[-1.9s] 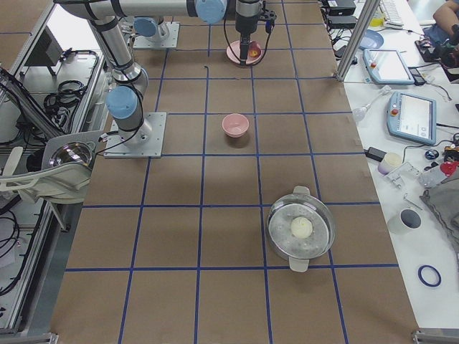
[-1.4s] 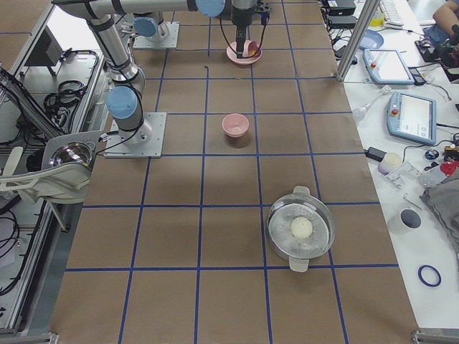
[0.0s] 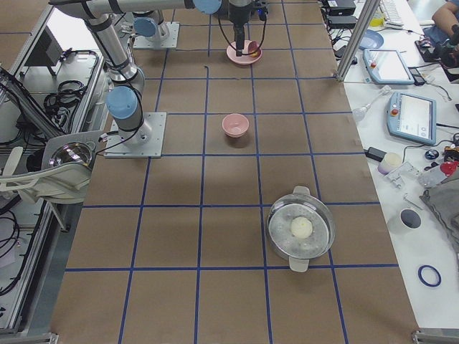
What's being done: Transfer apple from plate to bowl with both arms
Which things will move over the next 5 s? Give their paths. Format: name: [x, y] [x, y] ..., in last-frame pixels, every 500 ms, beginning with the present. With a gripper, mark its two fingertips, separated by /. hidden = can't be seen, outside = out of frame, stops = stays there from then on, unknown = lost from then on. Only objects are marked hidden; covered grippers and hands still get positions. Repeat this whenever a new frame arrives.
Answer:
left gripper: [239, 57]/[239, 52] [238, 57]/[238, 52] [238, 57]/[238, 52] [241, 63]/[241, 59] [245, 72]/[245, 68] [247, 99]/[248, 95] [249, 129]/[251, 125] [246, 132]/[249, 129] [242, 131]/[245, 129] [239, 129]/[242, 128] [239, 117]/[242, 115]
right gripper: [248, 40]/[248, 37] [248, 40]/[248, 37] [248, 40]/[248, 37] [249, 40]/[249, 36] [250, 39]/[250, 35] [254, 38]/[254, 34] [259, 37]/[259, 33] [258, 42]/[258, 37] [257, 48]/[257, 43] [256, 53]/[256, 47] [256, 49]/[256, 42]

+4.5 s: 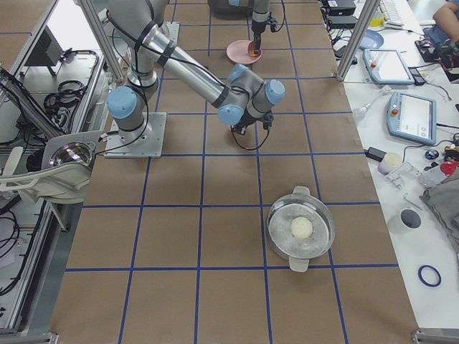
red apple: [254, 49] [254, 44] [254, 40] [253, 38] [248, 46] [242, 54] [240, 68] [238, 81] [237, 88] stops
left gripper: [239, 130]/[242, 129] [239, 118]/[242, 116] [239, 105]/[242, 103] [240, 97]/[243, 95] [244, 88]/[246, 85] [249, 79]/[250, 75] [248, 74]/[248, 70] [247, 70]/[247, 65] [245, 66]/[245, 62] [242, 63]/[242, 58] [240, 60]/[240, 56]
right gripper: [256, 54]/[256, 47] [256, 49]/[256, 43] [255, 45]/[255, 38] [254, 43]/[254, 36] [248, 50]/[248, 44] [242, 58]/[242, 52] [242, 70]/[241, 65] [241, 82]/[240, 77] [242, 79]/[241, 75] [245, 60]/[245, 55] [248, 44]/[248, 40]

